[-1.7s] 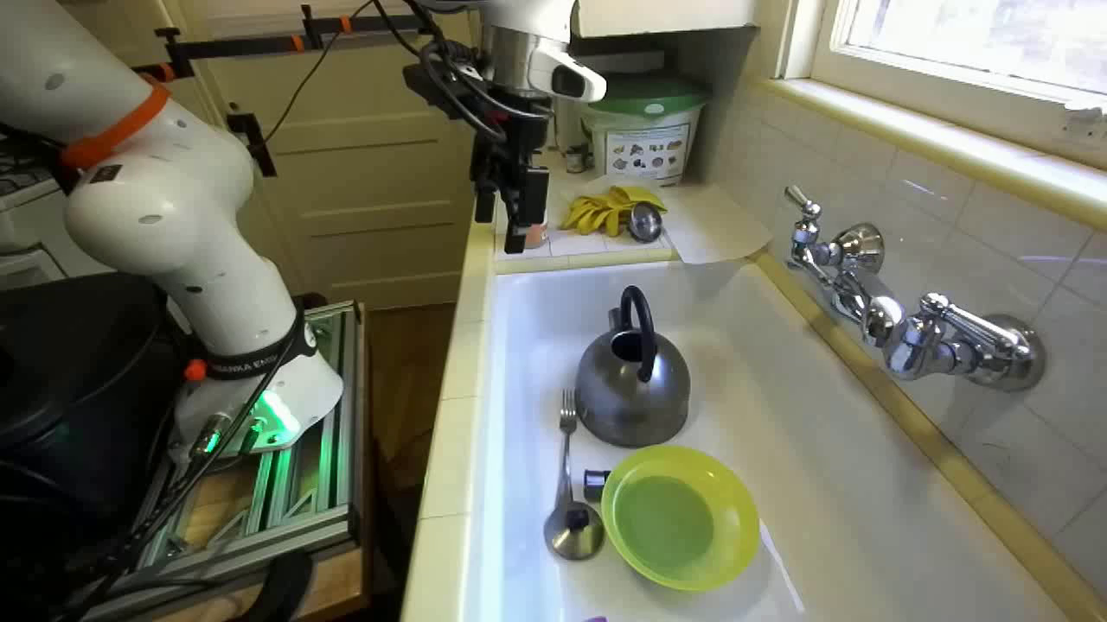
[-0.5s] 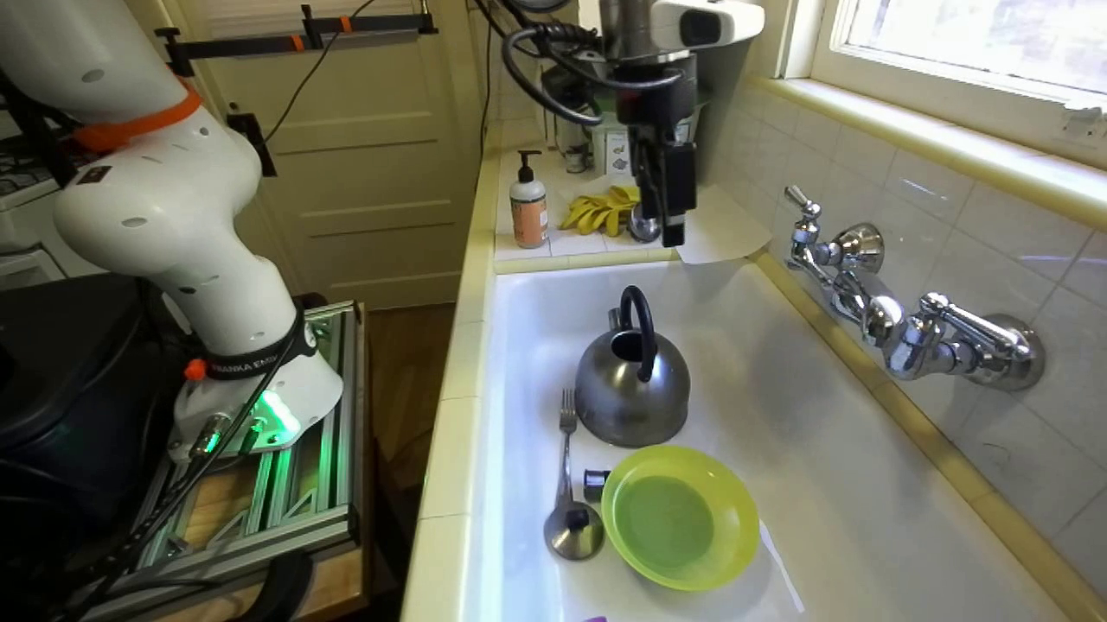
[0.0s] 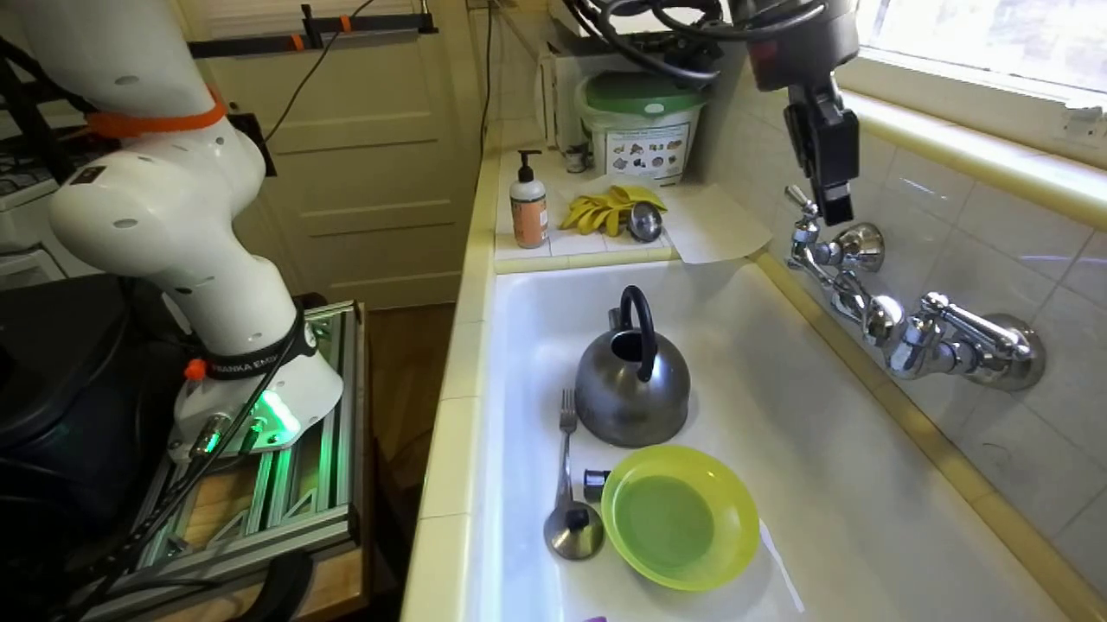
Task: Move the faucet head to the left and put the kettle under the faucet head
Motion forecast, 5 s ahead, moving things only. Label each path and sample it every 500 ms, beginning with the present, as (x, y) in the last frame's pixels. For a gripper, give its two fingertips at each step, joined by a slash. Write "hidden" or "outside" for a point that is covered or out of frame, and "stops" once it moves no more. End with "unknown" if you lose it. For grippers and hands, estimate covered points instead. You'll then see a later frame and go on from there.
chrome faucet spout: (863, 308) (863, 308) (863, 308) (840, 300) (816, 292) (801, 273) (794, 263) stops
gripper: (843, 224)/(834, 215) (928, 279)/(927, 279) (923, 324)/(923, 323) (887, 319)/(887, 319) (813, 299)/(813, 299) (755, 271)/(755, 271) (736, 261)/(736, 260) (726, 252)/(726, 252) (717, 249)/(717, 249) (647, 238)/(647, 237) (613, 234)/(591, 219)

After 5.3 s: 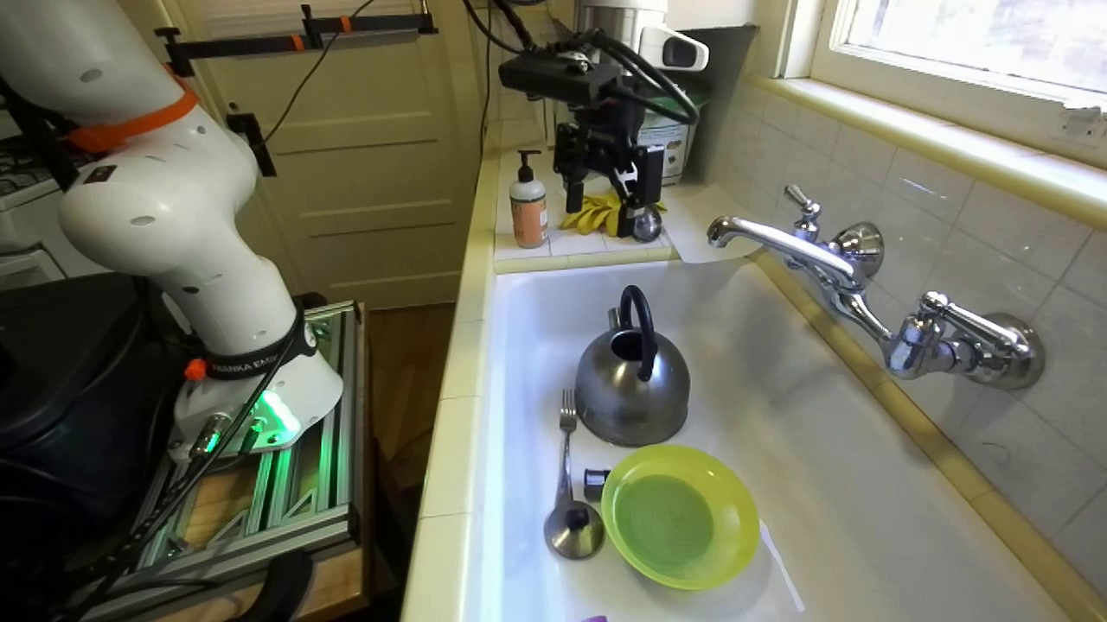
gripper: (623, 237)/(574, 216) (622, 244)/(566, 223) (638, 243)/(578, 227) (662, 263)/(602, 253) (655, 279)/(603, 274) (652, 290)/(607, 289) (650, 294)/(612, 294) (643, 296)/(626, 297) (641, 298)/(628, 298) (646, 305)/(633, 304) (658, 310)/(644, 309)

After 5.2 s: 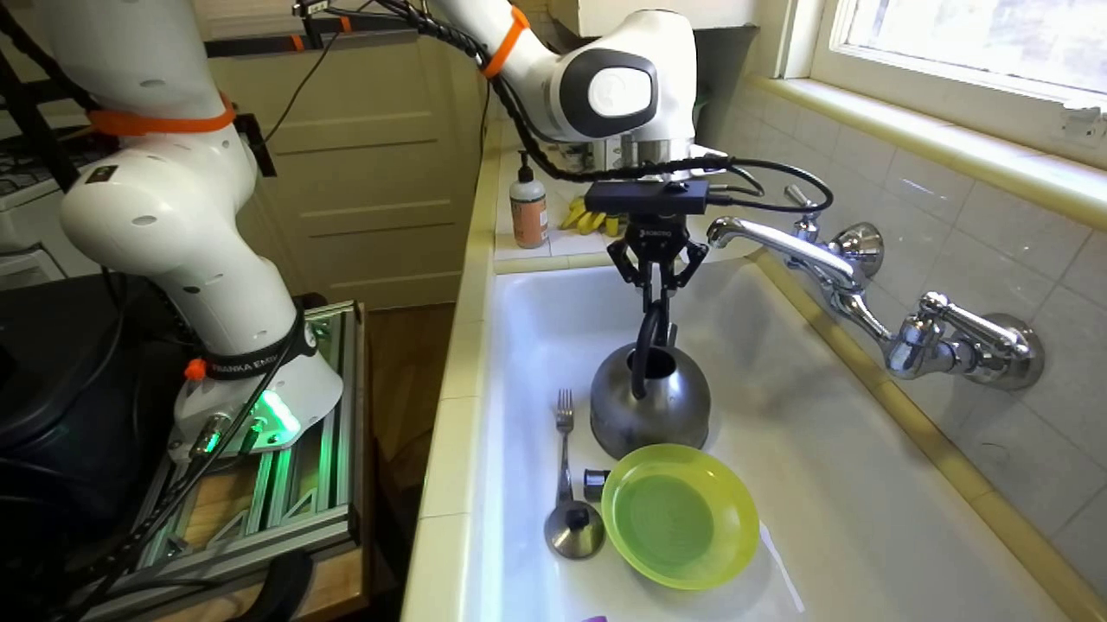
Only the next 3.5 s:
gripper: (662, 312)/(649, 311) (670, 315)/(656, 314) (679, 319)/(665, 317) (685, 322)/(671, 319) (687, 323)/(672, 321) (708, 315)/(662, 310) (685, 287)/(629, 278) (634, 212)/(585, 194)

